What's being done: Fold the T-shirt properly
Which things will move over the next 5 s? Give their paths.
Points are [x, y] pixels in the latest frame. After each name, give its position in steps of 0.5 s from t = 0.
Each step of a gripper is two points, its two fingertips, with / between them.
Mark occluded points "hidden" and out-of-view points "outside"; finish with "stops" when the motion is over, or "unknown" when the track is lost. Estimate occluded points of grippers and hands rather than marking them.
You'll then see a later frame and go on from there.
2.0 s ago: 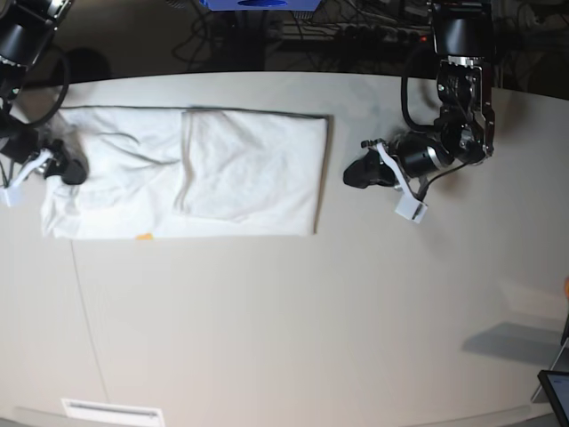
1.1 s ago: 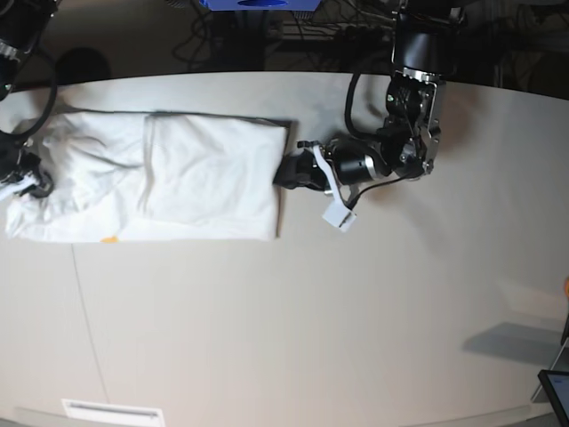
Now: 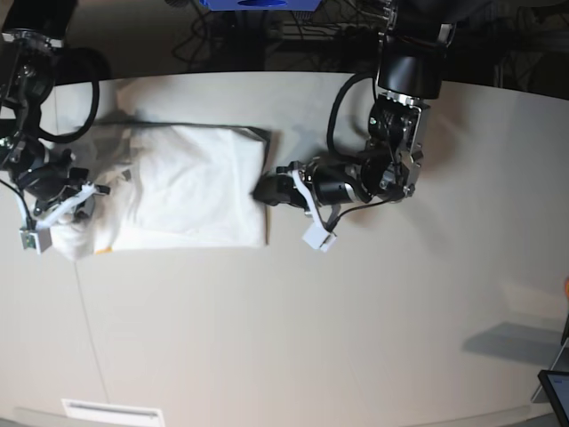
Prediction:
white T-shirt: [161, 187] [172, 188] [185, 188] [178, 188] [179, 188] [178, 188] [182, 188] [188, 186] [193, 182] [197, 180] [198, 180]
robot's left gripper: [253, 189]/[253, 189] [279, 190]/[279, 190] [276, 198]/[276, 198] [300, 193]/[300, 192] [311, 193]/[311, 193] [327, 195]/[327, 195] [312, 198]/[312, 198] [301, 196]/[301, 196] [303, 198]/[303, 198] [331, 203]/[330, 203] [326, 195]/[325, 195]
robot's right gripper: [96, 210]/[94, 209] [110, 208]/[108, 207] [142, 201]/[140, 200] [128, 206]/[126, 206] [130, 201]/[128, 200] [126, 222]/[124, 221] [148, 209]/[146, 208] [178, 204]/[176, 203] [220, 204]/[205, 192] [161, 231]/[157, 225] [148, 186]/[148, 186]

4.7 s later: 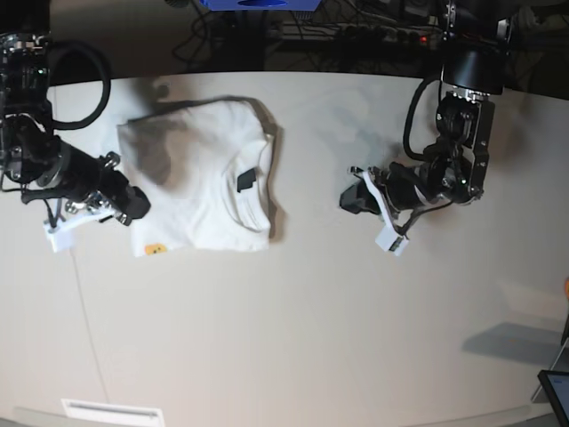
white T-shirt: [198, 180] [198, 180] [198, 180] [198, 182] [199, 189] [197, 197] [185, 210] [189, 216] [189, 216] [195, 236] [146, 264]
robot's left gripper: [341, 198]/[341, 198] [319, 180]/[319, 180] [373, 172]/[373, 172] [394, 174]/[393, 174] [394, 174]/[394, 174] [422, 180]/[422, 180] [422, 181]/[422, 181] [421, 181]/[421, 181] [405, 186]/[405, 185] stops
robot's right gripper: [161, 208]/[161, 207] [158, 176]/[158, 176] [217, 166]/[217, 166] [232, 136]/[232, 136] [278, 130]/[277, 130] [280, 168]/[279, 168] [268, 226]/[268, 226] [243, 277]/[243, 277] [201, 223]/[201, 223] [193, 219]/[192, 219] [140, 257]/[140, 257]

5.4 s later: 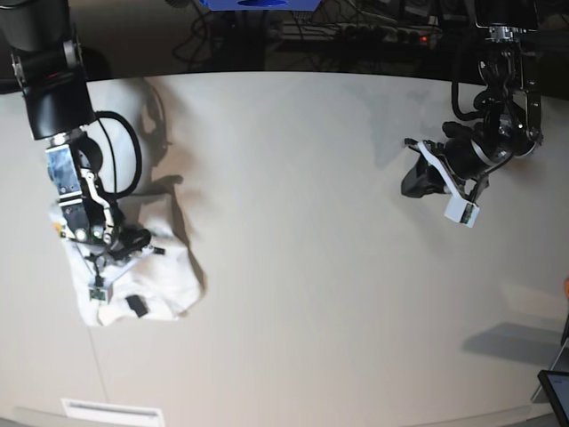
white T-shirt: [125, 258] [140, 247] [140, 246] [140, 244] [140, 243] [141, 241] [145, 237] stops
robot's left gripper: [402, 184]/[402, 184] [363, 215]/[363, 215] [236, 232]/[236, 232] [165, 214]/[164, 214] [166, 188]/[166, 187] [177, 174]/[177, 174] [201, 223]/[201, 223] [274, 133]/[274, 133] [303, 44]/[303, 44] outside [321, 6]/[321, 6]
robot's right gripper: [129, 253]/[128, 253] [138, 244]/[138, 244] [93, 264]/[92, 264] [69, 224]/[69, 224] [88, 206]/[88, 206] [87, 195]/[87, 195] [78, 220]/[77, 220] [82, 154]/[82, 154] [85, 47]/[84, 47] outside [146, 4]/[145, 4]

